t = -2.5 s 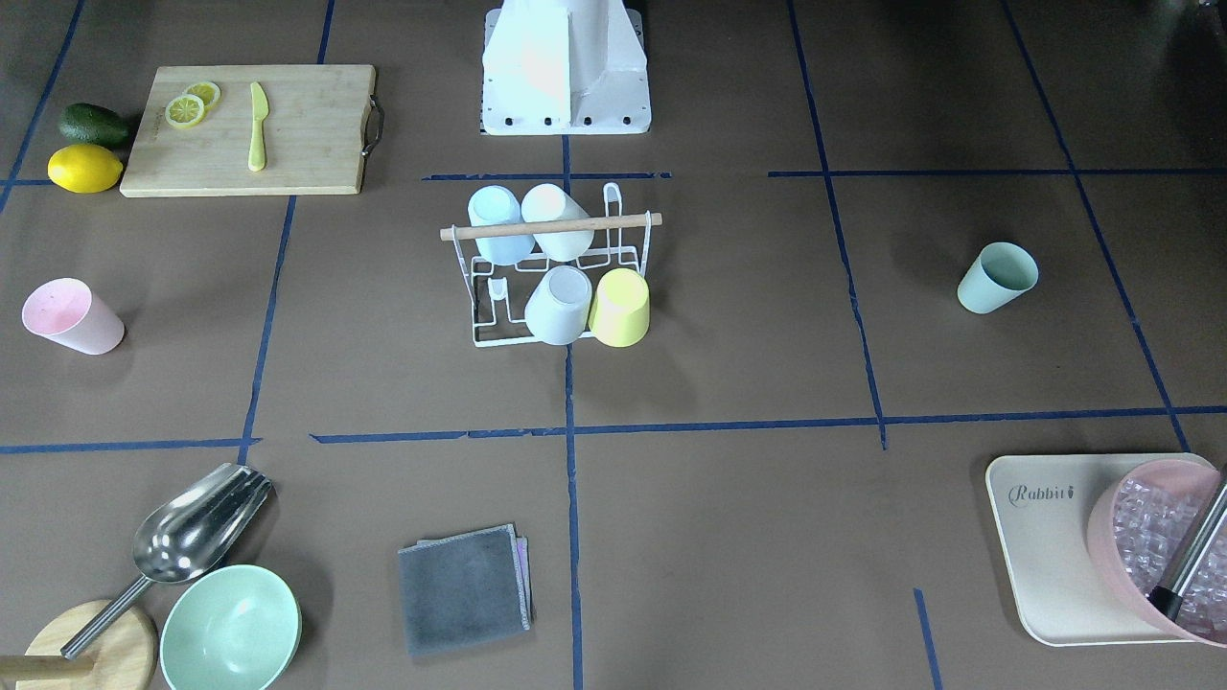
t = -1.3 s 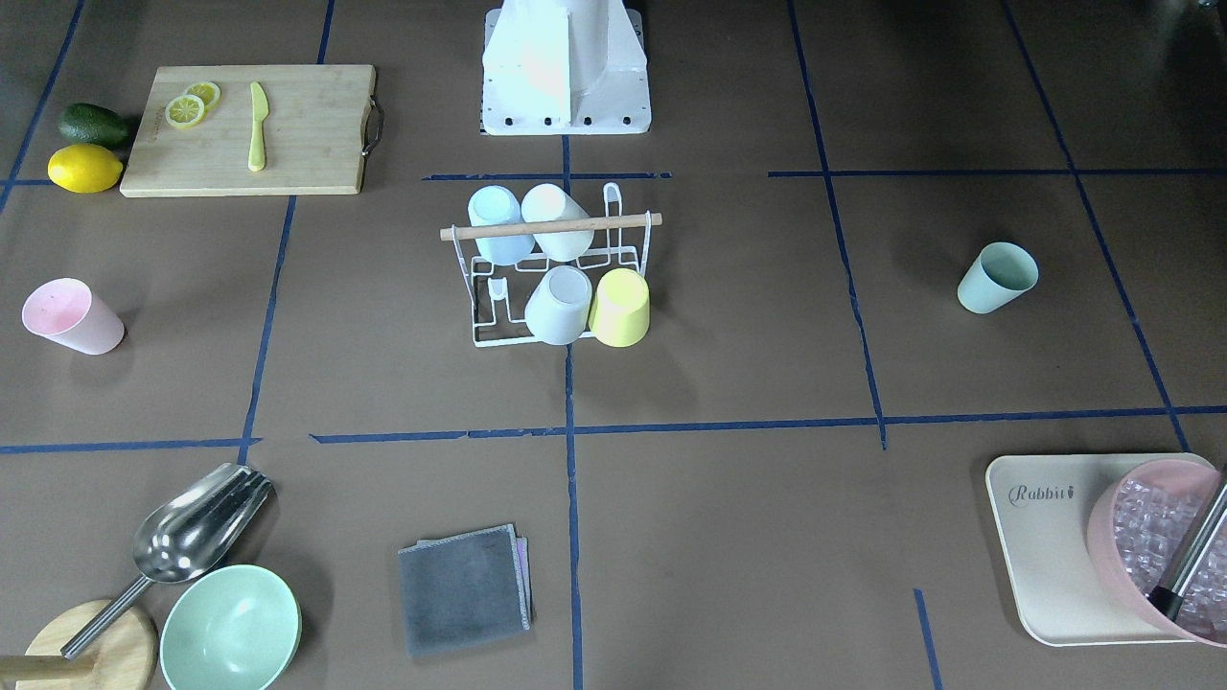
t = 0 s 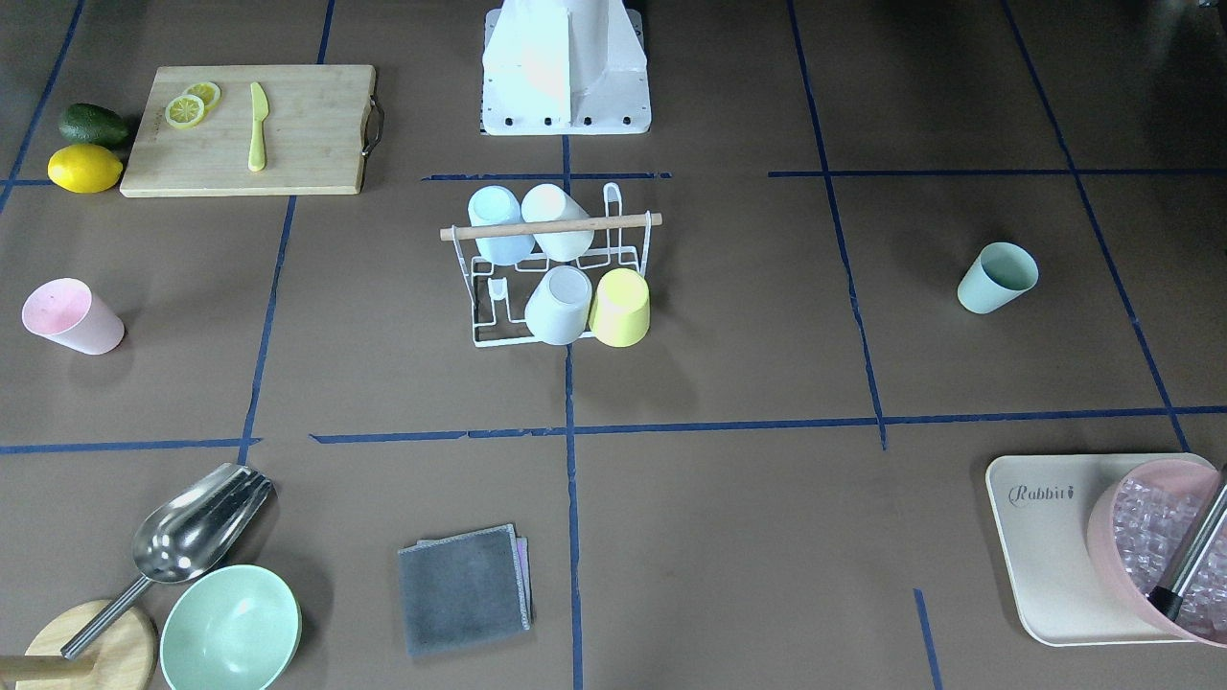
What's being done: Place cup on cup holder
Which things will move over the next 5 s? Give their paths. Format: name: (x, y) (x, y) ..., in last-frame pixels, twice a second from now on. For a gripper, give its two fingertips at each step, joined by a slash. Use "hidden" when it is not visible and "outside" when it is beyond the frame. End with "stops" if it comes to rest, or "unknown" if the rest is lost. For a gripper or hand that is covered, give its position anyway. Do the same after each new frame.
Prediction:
robot's left gripper: outside (1220, 282)/(1137, 272) (1068, 327)/(992, 303) (1027, 350)/(958, 321) (1026, 344)/(960, 319) (1034, 328)/(970, 308) (1024, 306)/(960, 292) (1024, 299)/(959, 286) (1023, 289)/(959, 278) (1017, 279)/(954, 269) (1007, 272)/(961, 265)
robot's right gripper: outside outside (3, 286)/outside (89, 276)/outside (128, 284)/(49, 326) (149, 312)/(81, 359) (129, 304)/(65, 352) (118, 303)/(54, 351) (118, 301)/(54, 346) (106, 297)/(40, 342) (100, 296)/(36, 340)

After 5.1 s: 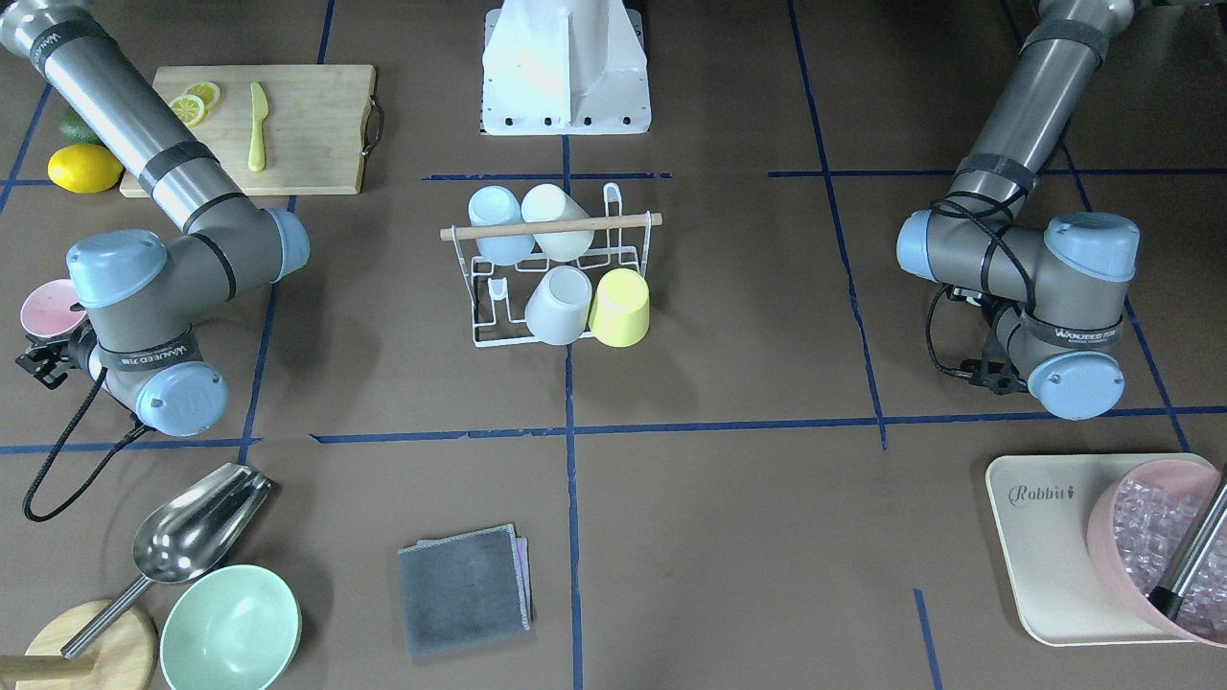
pink cup: (73, 316) (109, 307) (144, 298) hidden hidden (371, 257) (445, 222) (492, 225) (506, 250) stops
mint green cup: hidden hidden (951, 299) (890, 321) (821, 314) (757, 290) (709, 203) (662, 129) (637, 107) (637, 140) (619, 155)
robot's left gripper: (1007, 271)/(960, 264) (1015, 275)/(968, 266) (990, 297)/(940, 275) (910, 383)/(865, 339) (816, 401)/(785, 345) (753, 340)/(731, 288) (703, 230)/(677, 190) (638, 155)/(611, 124) (631, 122)/(598, 92) (632, 171)/(599, 140) (612, 184)/(579, 150)
robot's right gripper: (100, 296)/(36, 339) (103, 302)/(52, 338) (156, 297)/(109, 337) (240, 306)/(198, 352) (310, 299)/(267, 351) (403, 233)/(363, 297) (497, 188)/(465, 248) (517, 222)/(484, 277) (539, 235)/(508, 288) (535, 243)/(505, 295) (531, 244)/(501, 296)

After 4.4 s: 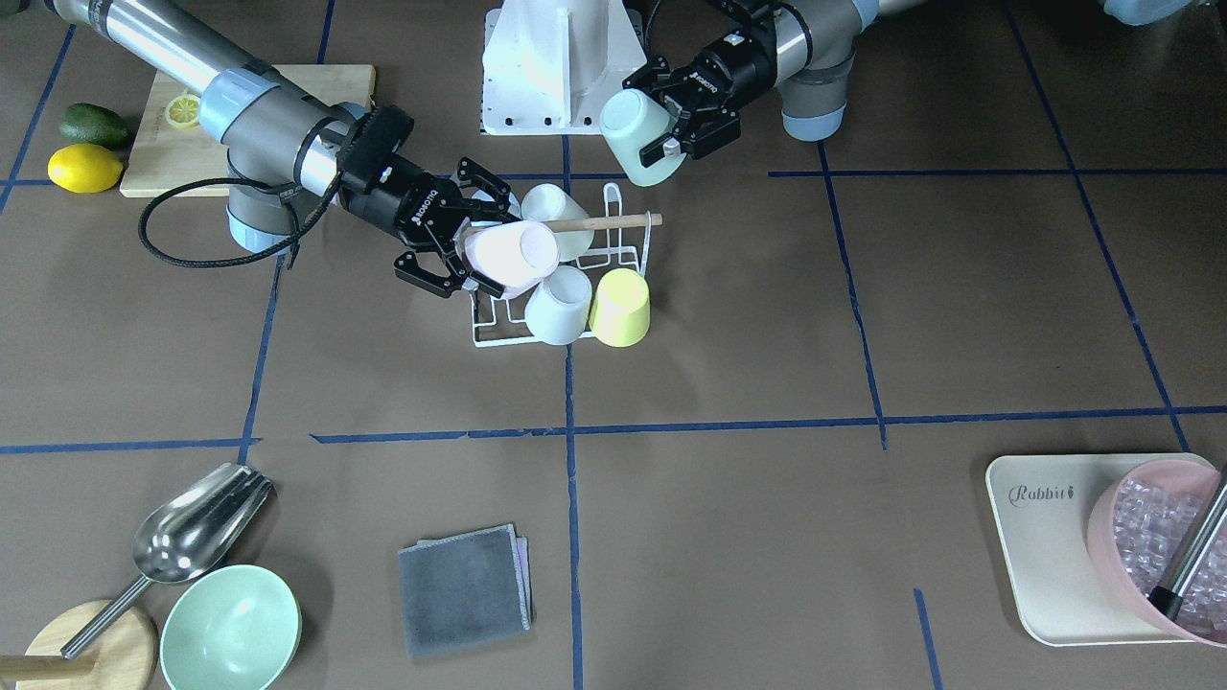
pink cup: (510, 255) (508, 256) (506, 257) (505, 264) (498, 301) stops
mint green cup: (642, 136) (624, 151) (612, 164) (612, 177) (613, 200) (612, 212) stops
robot's left gripper: (636, 161)/(603, 131) (616, 182)/(583, 149) (606, 191)/(574, 157) (608, 203)/(576, 169) (618, 209)/(578, 167) (628, 208)/(582, 163) (655, 224)/(598, 182) (677, 258)/(616, 218) (843, 346)/(769, 295) (1100, 330)/(1002, 297) (1172, 275)/(1090, 258)
robot's right gripper: (537, 242)/(507, 293) (531, 245)/(501, 296) (532, 243)/(503, 294) (532, 237)/(497, 297) (529, 232)/(491, 298) (505, 256)/(460, 324) (383, 285)/(318, 337) (131, 281)/(50, 288) outside outside outside

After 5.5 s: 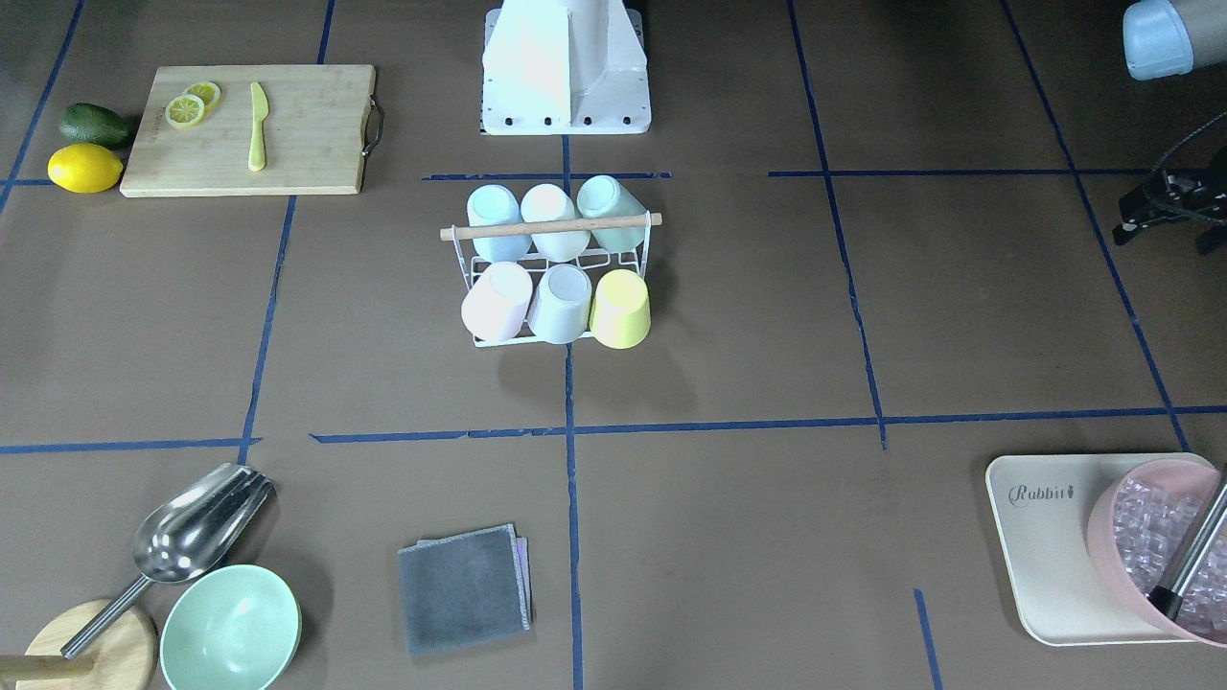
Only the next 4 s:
robot's left gripper: (1195, 249)/(1119, 240) outside/(1187, 224) outside outside outside stops

